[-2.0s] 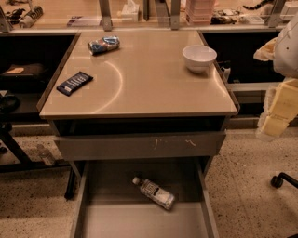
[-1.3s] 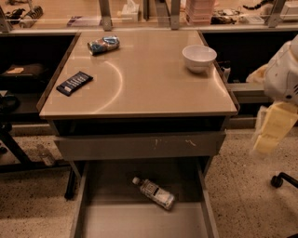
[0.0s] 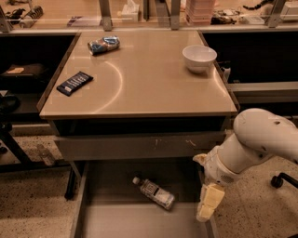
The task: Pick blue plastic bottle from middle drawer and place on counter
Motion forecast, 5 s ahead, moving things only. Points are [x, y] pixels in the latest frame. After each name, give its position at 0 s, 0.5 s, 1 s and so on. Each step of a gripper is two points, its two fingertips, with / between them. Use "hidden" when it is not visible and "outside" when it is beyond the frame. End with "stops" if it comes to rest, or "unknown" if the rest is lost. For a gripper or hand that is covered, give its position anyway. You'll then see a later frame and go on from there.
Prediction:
robot gripper with yellow fingers: [194, 159]/[201, 220] [192, 160]/[198, 220] [187, 163]/[190, 219] [181, 167]/[183, 220] [177, 171]/[179, 223] [175, 175]/[175, 224] [174, 177]/[172, 223] [171, 177]/[166, 220] [167, 176]/[161, 218] [164, 177]/[156, 215] [162, 179]/[153, 212]

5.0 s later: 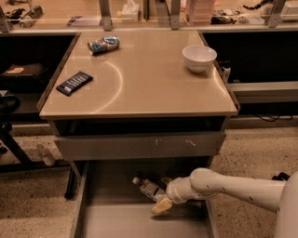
clear plastic bottle: [155, 193] [152, 193] [153, 194] [157, 194] [163, 192] [169, 183] [171, 171] [175, 151] [176, 123] [176, 104] [171, 95]
robot gripper with yellow fingers: [162, 179]/[153, 212] [159, 184]/[153, 205] [160, 186]/[154, 203] [164, 186]/[159, 203] [170, 183]/[166, 201] [175, 173]/[172, 193] [178, 160]/[176, 182] [180, 139]/[180, 163] [181, 109]/[181, 135] [182, 89]/[183, 116] [177, 80]/[178, 107]

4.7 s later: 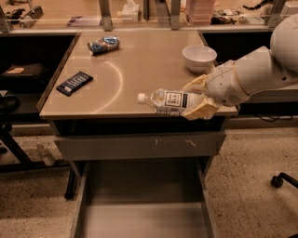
clear plastic bottle: [176, 104] [168, 90] [155, 79] [140, 69] [134, 62] [135, 57] [139, 63] [143, 71] [144, 73] stops
robot gripper with yellow fingers: [182, 89]/[183, 116] [174, 76]/[175, 103] [161, 63]/[162, 91] [145, 54]/[148, 80] [139, 49]/[142, 72] [140, 44]/[142, 66] [145, 50]/[145, 70] [147, 58]/[147, 77] [148, 61]/[147, 81] [148, 61]/[148, 81] [150, 56]/[151, 86]

